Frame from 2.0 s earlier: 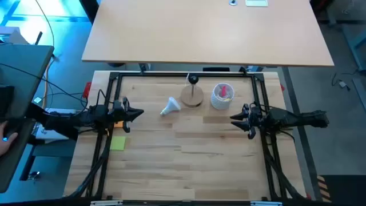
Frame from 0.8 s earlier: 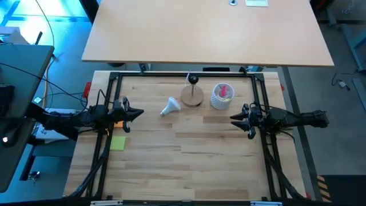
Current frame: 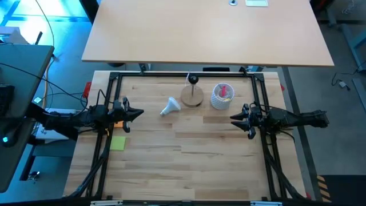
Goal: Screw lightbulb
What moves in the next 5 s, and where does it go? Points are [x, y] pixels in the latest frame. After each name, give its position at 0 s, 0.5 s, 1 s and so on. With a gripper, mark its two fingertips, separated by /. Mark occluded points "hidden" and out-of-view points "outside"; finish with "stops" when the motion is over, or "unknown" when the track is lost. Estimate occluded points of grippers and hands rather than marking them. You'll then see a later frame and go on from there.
lamp with wooden base and black socket: [192, 93] [192, 93] [192, 93] [192, 93] [192, 93] [192, 93] [192, 92] [191, 92] [190, 93] [190, 102] [190, 116]
robot's left gripper: [144, 112]/[144, 112] [144, 112]/[144, 112] [144, 111]/[144, 111] [141, 103]/[141, 103] [139, 99]/[139, 99] stops
robot's right gripper: [231, 122]/[230, 118] [231, 122]/[230, 118] [231, 122]/[230, 118] [236, 102]/[236, 98] [202, 100]/[204, 97] [197, 96]/[200, 92] [190, 91]/[194, 85] [190, 88]/[191, 86] [191, 85]/[191, 85] [192, 104]/[192, 104] [192, 116]/[192, 115]

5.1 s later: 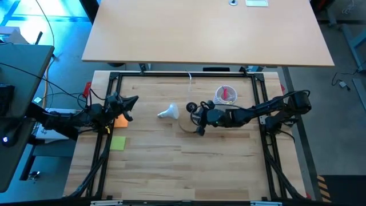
white light bulb: [169, 112] [168, 109] [168, 110] [169, 112] [169, 113] [169, 112] [171, 112] [168, 119] [167, 127] [177, 137] [182, 145]
robot's left gripper: [138, 97]/[138, 97] [141, 101]/[141, 101] [147, 115]/[147, 115] [151, 123]/[151, 124] [155, 114]/[158, 121] [164, 110]/[166, 118] [169, 115]/[170, 120] [168, 125]/[169, 129] [166, 129]/[167, 133] [176, 142]/[177, 146] [182, 146]/[184, 152]
robot's right gripper: [192, 117]/[193, 114] [205, 121]/[208, 115] [209, 139]/[212, 133] [204, 144]/[207, 139] [203, 147]/[206, 141] [203, 150]/[205, 144] [203, 151]/[206, 145] [206, 150]/[209, 145] [205, 151]/[209, 146] [204, 150]/[208, 144] [210, 156]/[214, 149]

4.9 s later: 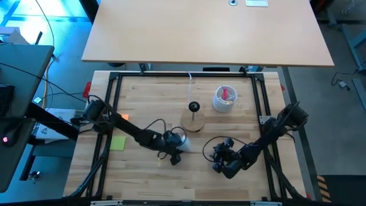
white light bulb: [182, 145] [184, 143] [182, 139] [183, 138] [192, 142] [205, 144] [206, 146] [205, 145] [201, 147] stops
robot's left gripper: [181, 146]/[182, 151] [177, 142]/[180, 150] [172, 143]/[175, 151] [173, 140]/[177, 146] [187, 149]/[188, 153] [200, 152]/[200, 156] [200, 153]/[201, 157] [200, 154]/[200, 158] [200, 155]/[200, 159] [198, 158]/[199, 162] [193, 162]/[194, 167]
robot's right gripper: [210, 155]/[213, 148] [204, 159]/[207, 152] [195, 172]/[196, 164] [192, 180]/[193, 171] [200, 167]/[202, 158] [198, 165]/[201, 154] [196, 164]/[197, 153] [199, 158]/[202, 146] [196, 160]/[197, 148] [190, 159]/[189, 150] [192, 150]/[193, 143]

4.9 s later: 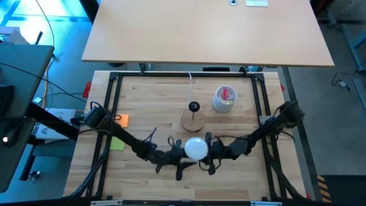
white light bulb: [196, 149] [206, 138] [205, 121] [208, 114] [207, 112] [211, 110] [217, 112] [218, 117] [218, 122] [207, 121] [194, 117]
lamp with wooden base and black socket: [193, 118] [193, 118] [193, 118] [193, 118] [193, 118] [193, 118] [192, 116] [193, 122] [193, 134] [192, 137] [191, 138]
robot's left gripper: [195, 161]/[196, 166] [186, 153]/[187, 157] [183, 144]/[183, 147] [177, 119]/[178, 123] [178, 103]/[182, 109] [192, 107]/[195, 114] [193, 103]/[197, 109] [197, 107]/[199, 112] [199, 126]/[200, 131] [196, 131]/[197, 138] [188, 125]/[189, 133]
robot's right gripper: [191, 154]/[190, 147] [203, 143]/[203, 136] [193, 125]/[195, 119] [205, 119]/[206, 112] [201, 117]/[201, 110] [207, 113]/[208, 108] [210, 120]/[210, 114] [211, 120]/[211, 114] [214, 133]/[210, 126] [193, 124]/[190, 118] [190, 126]/[187, 120]

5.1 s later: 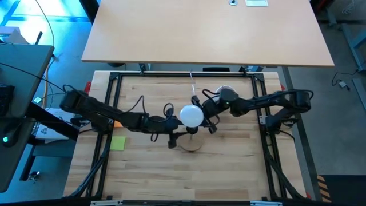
white light bulb: [192, 117] [193, 119] [190, 122] [194, 117] [195, 115] [197, 113] [197, 112] [195, 112] stops
robot's left gripper: [186, 124]/[187, 132] [183, 123]/[184, 131] [181, 125]/[183, 133] [177, 124]/[179, 132] [178, 122]/[181, 130] [178, 120]/[181, 128] [178, 117]/[181, 126] [178, 115]/[182, 123] [178, 115]/[181, 123] [178, 116]/[181, 124] [184, 120]/[186, 129]
robot's right gripper: [188, 125]/[185, 120] [190, 127]/[186, 121] [188, 130]/[185, 125] [191, 124]/[189, 117] [194, 119]/[193, 113] [191, 119]/[191, 113] [191, 119]/[191, 113] [188, 121]/[188, 115] stops

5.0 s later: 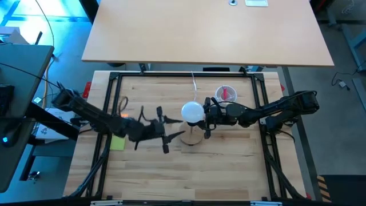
robot's left gripper: [184, 120]/[186, 129] [195, 110]/[195, 115] [197, 111]/[197, 114] [197, 114]/[197, 117] [196, 113]/[196, 116] [195, 112]/[196, 115] [193, 110]/[193, 113] [194, 108]/[195, 111] [195, 108]/[195, 111] [193, 108]/[193, 111] [190, 99]/[190, 102]
robot's right gripper: [188, 119]/[188, 113] [188, 120]/[188, 114] [189, 120]/[190, 111] [192, 123]/[191, 113] [194, 125]/[194, 115] [199, 124]/[199, 115] stops

